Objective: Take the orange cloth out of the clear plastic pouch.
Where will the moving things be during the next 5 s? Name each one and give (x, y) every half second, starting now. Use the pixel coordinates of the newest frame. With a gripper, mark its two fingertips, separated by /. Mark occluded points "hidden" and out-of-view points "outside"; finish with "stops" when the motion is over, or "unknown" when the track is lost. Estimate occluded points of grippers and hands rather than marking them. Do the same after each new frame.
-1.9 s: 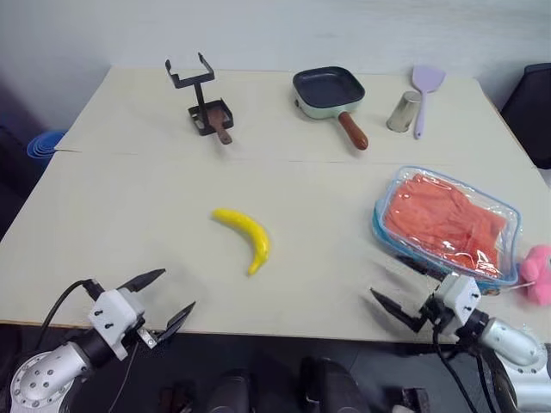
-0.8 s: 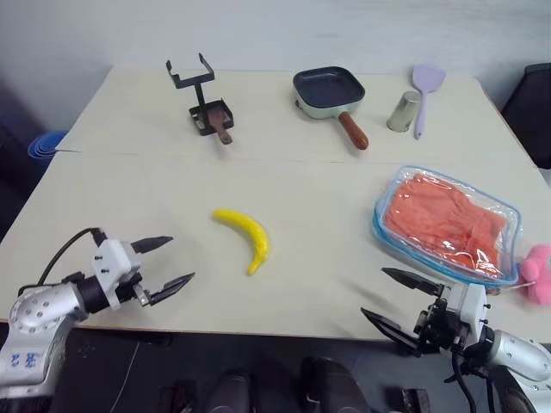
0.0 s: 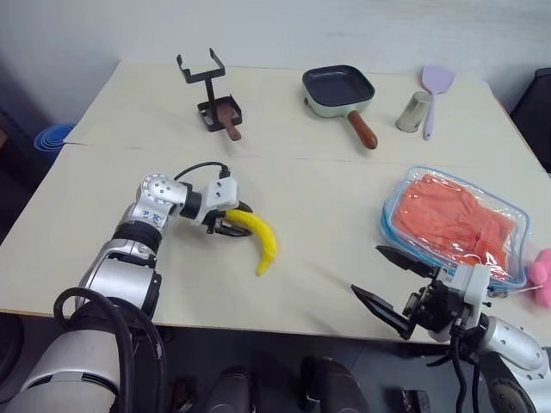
yellow banana: (257, 234) (123, 218) (67, 236) (65, 246) (59, 250) (67, 247) stops
clear plastic pouch with blue trim: (455, 229) (454, 230) (453, 229) (449, 220) (399, 209) (293, 210) (297, 211) (292, 211) (289, 211) stops
orange cloth: (452, 224) (451, 224) (450, 224) (446, 215) (395, 205) (290, 208) (294, 208) (290, 208) (286, 207) stops
pink plush keychain: (544, 277) (543, 278) (543, 277) (541, 267) (500, 253) (391, 236) (406, 245) (387, 241) (354, 268) (304, 287) (306, 286)
left gripper: (253, 212)/(252, 233) (108, 226)/(119, 234) (45, 223)/(81, 229) (149, 232)/(171, 264) (201, 255)/(213, 300) (192, 257)/(209, 299) (196, 259)/(211, 301) (235, 254)/(245, 302) (226, 259)/(238, 304) (239, 255)/(251, 297) (285, 265)/(297, 290)
right gripper: (375, 247)/(350, 285) (341, 249)/(327, 294) (358, 241)/(342, 282) (400, 235)/(389, 256) (366, 236)/(364, 241) (297, 239)/(295, 249) (402, 213)/(393, 244) (399, 243)/(397, 253) (377, 272)/(375, 281) (330, 274)/(329, 301) (341, 240)/(343, 273)

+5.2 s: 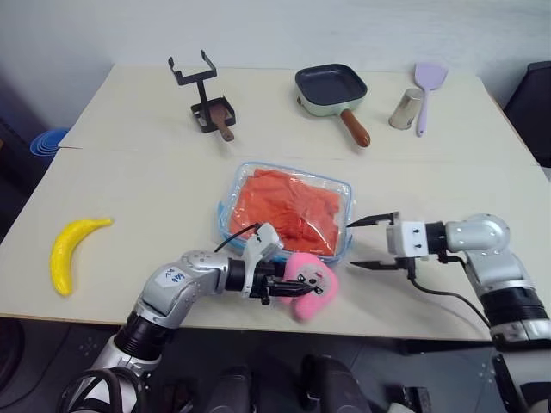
yellow banana: (70, 246) (70, 246) (70, 246) (73, 244) (76, 242) (77, 241) (80, 240) (83, 239) (78, 241) stops
clear plastic pouch with blue trim: (286, 213) (285, 213) (289, 212) (293, 212) (295, 213) (298, 213) (300, 213) (302, 213) (301, 213) (308, 202) (315, 201)
orange cloth: (284, 211) (284, 211) (288, 208) (291, 209) (294, 210) (297, 211) (298, 211) (300, 211) (299, 210) (304, 200) (310, 199)
pink plush keychain: (307, 285) (292, 278) (209, 250) (202, 238) (220, 241) (220, 239) (205, 233) (204, 227) (203, 229) (206, 232) (208, 230)
left gripper: (303, 268)/(315, 287) (294, 274)/(296, 277) (213, 246)/(214, 250) (215, 226)/(215, 243) (243, 221)/(242, 255) (231, 208)/(238, 244) (177, 181)/(199, 213) (185, 176)/(202, 210) (252, 213)/(248, 241) (275, 218)/(273, 230) (286, 217)/(289, 232)
right gripper: (346, 226)/(349, 262) (337, 239)/(339, 242) (340, 239)/(342, 242) (355, 251)/(356, 270) (371, 265)/(371, 305) (376, 271)/(374, 317) (376, 267)/(371, 311) (376, 263)/(367, 306) (377, 263)/(362, 307) (351, 274)/(337, 320) (344, 274)/(332, 320)

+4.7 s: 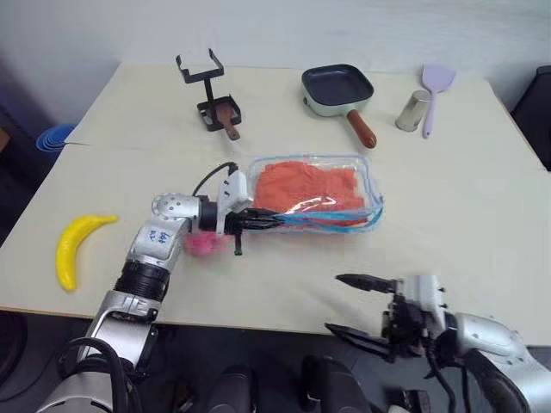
clear plastic pouch with blue trim: (313, 194) (316, 206) (320, 210) (313, 203) (305, 199) (298, 197) (296, 195) (297, 197) (296, 203) (293, 208) (288, 208)
orange cloth: (307, 193) (312, 203) (316, 206) (309, 201) (301, 197) (297, 197) (295, 195) (303, 214) (327, 237) (419, 208) (451, 213)
left gripper: (282, 215)/(284, 222) (289, 218)/(291, 239) (296, 219)/(298, 232) (297, 216)/(299, 220) (295, 216)/(297, 219) (293, 215)/(295, 219) (291, 211)/(292, 216) (280, 201)/(282, 205) (269, 197)/(271, 200) (269, 205)/(271, 208) (253, 209)/(262, 231)
right gripper: (335, 276)/(324, 324) (351, 272)/(337, 318) (331, 263)/(316, 306) (320, 226)/(296, 257) (314, 214)/(291, 232) (298, 217)/(280, 234) (286, 213)/(277, 225) (306, 226)/(301, 238) (363, 240)/(358, 253) (458, 201)/(455, 214) (467, 223)/(455, 253)

